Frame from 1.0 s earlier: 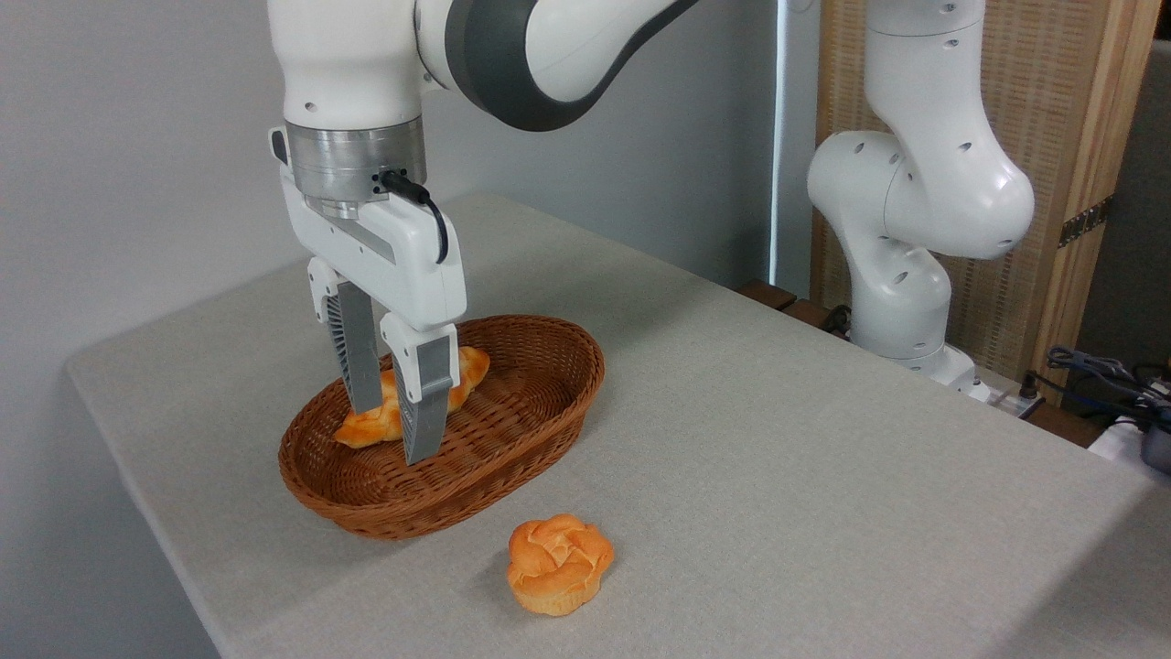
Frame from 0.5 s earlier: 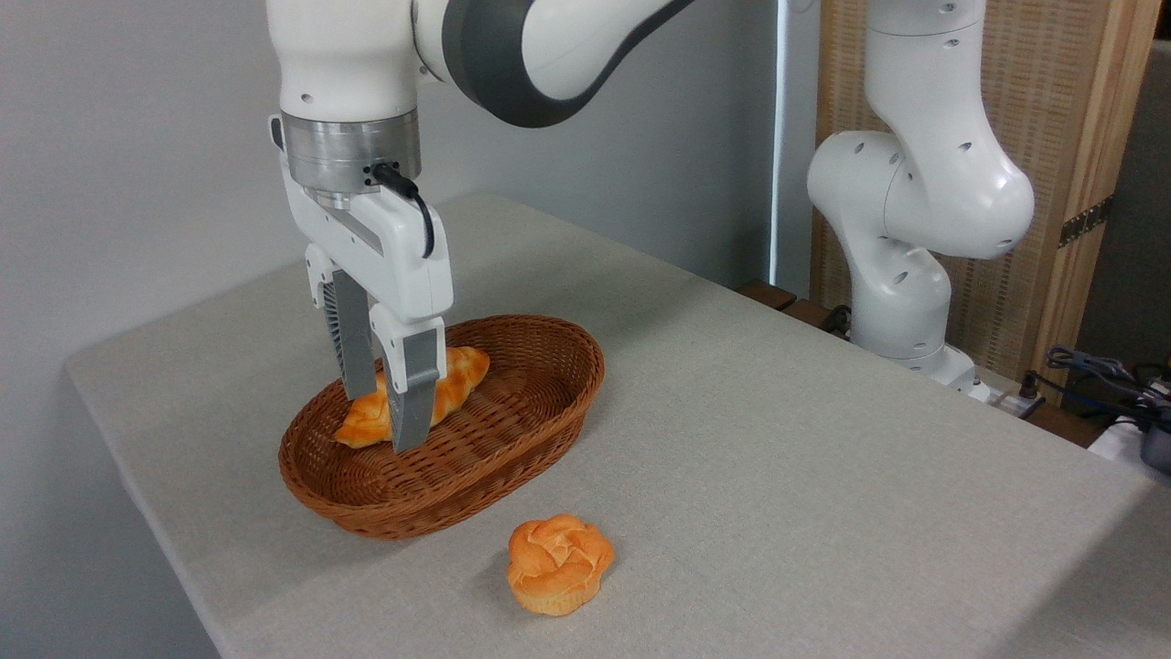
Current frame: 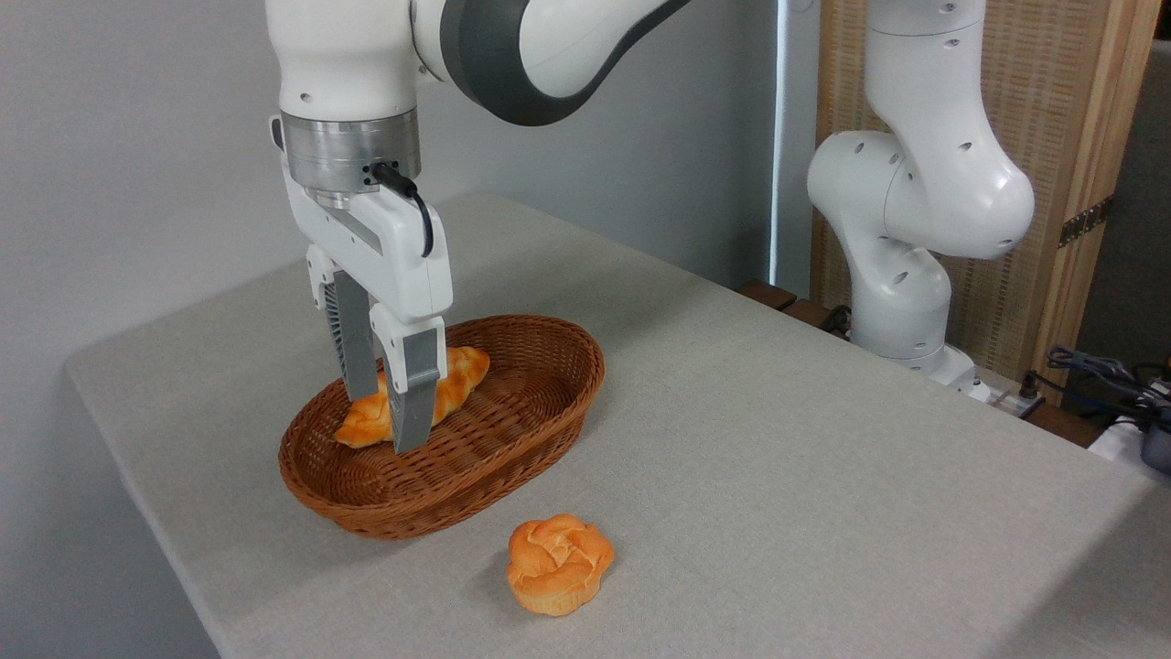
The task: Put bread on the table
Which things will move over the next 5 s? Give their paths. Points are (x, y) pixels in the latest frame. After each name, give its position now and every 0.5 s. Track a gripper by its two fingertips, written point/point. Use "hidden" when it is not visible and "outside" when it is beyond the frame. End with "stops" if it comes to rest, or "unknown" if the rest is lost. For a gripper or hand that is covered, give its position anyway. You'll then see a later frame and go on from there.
robot gripper: (408, 450)/(359, 397) (445, 421)/(397, 379) (461, 406)/(426, 368) (450, 406)/(419, 369) (438, 406)/(413, 369) (436, 413)/(413, 377) (441, 425)/(419, 388) (443, 428)/(421, 392) (439, 427)/(421, 394) (436, 422)/(423, 397) (433, 417)/(424, 400)

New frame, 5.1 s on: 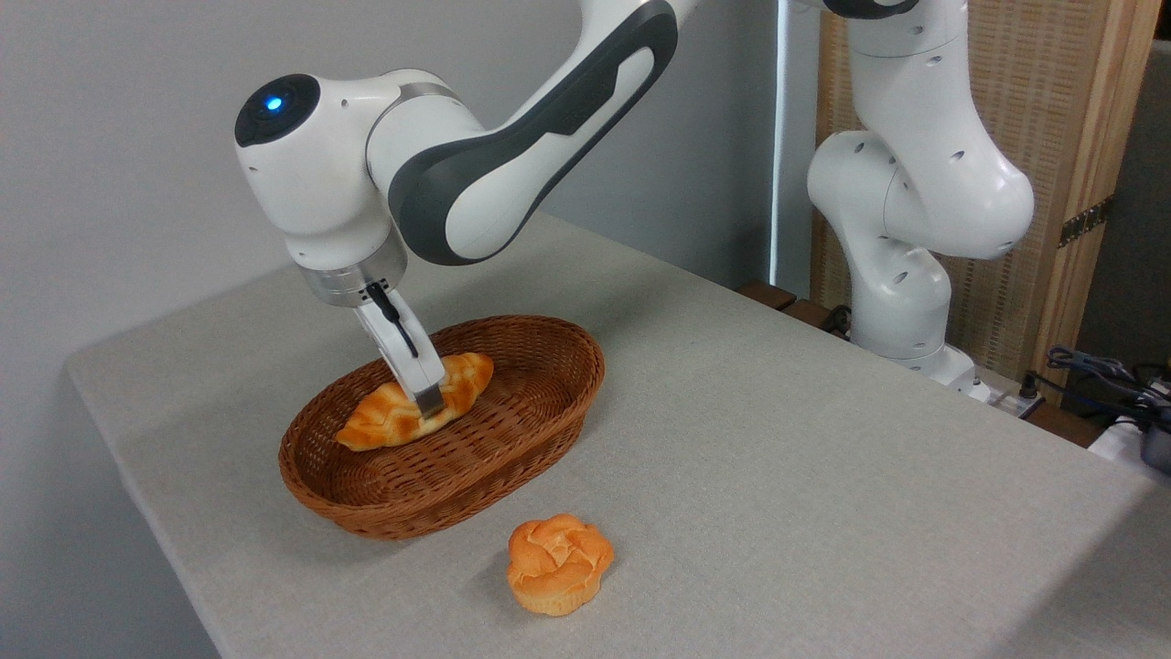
long braided golden bread: (415, 403) (415, 403) (413, 402) (410, 399) (408, 390) (436, 373) (527, 422) (588, 466) (624, 489) (626, 509) (624, 505)
robot gripper: (432, 416)/(424, 401) (431, 415)/(424, 400) (429, 413)/(422, 398) (424, 407)/(416, 392) (422, 390)/(412, 377) (455, 372)/(439, 359) (544, 417)/(525, 403) (606, 457)/(583, 442) (642, 478)/(617, 461) (662, 487)/(585, 441) (589, 449)/(514, 403)

